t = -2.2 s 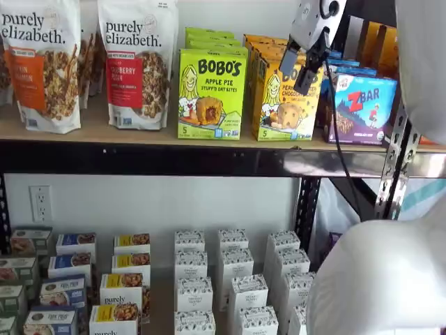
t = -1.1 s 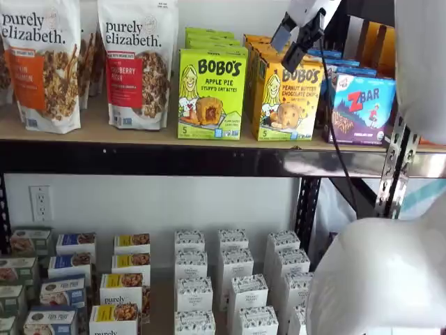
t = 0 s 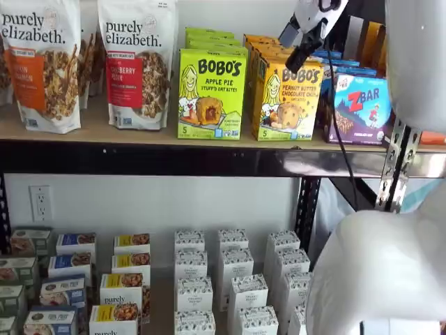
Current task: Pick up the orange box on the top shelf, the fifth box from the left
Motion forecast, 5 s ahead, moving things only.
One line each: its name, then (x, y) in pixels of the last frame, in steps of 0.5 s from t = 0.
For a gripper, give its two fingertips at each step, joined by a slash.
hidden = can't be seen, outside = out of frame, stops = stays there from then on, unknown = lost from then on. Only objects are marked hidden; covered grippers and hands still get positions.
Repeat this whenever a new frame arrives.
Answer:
robot gripper: (284, 45)/(291, 70) (287, 46)/(295, 71) (291, 46)/(299, 72) (292, 49)/(302, 75) (291, 54)/(302, 78) (286, 58)/(298, 82) (282, 62)/(292, 88) (279, 65)/(289, 92) (277, 67)/(286, 94) (275, 68)/(283, 96) (275, 69)/(283, 96)

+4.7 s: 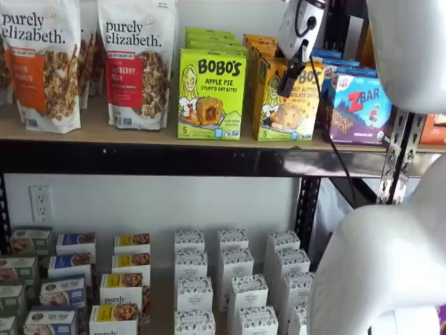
orange Bobo's peanut butter chocolate chip box: (287, 99) (287, 99) (288, 99) (288, 100) (289, 100) (289, 100) (289, 99) (289, 98) (295, 90) (304, 78) (313, 79)
robot gripper: (275, 68)/(283, 96) (275, 69)/(283, 96) (275, 73)/(282, 95) (275, 78)/(281, 94) (275, 80)/(280, 94) (275, 80)/(280, 94) (275, 79)/(280, 93) (275, 77)/(280, 91) (281, 68)/(286, 83) (290, 55)/(295, 70) (300, 56)/(305, 70)

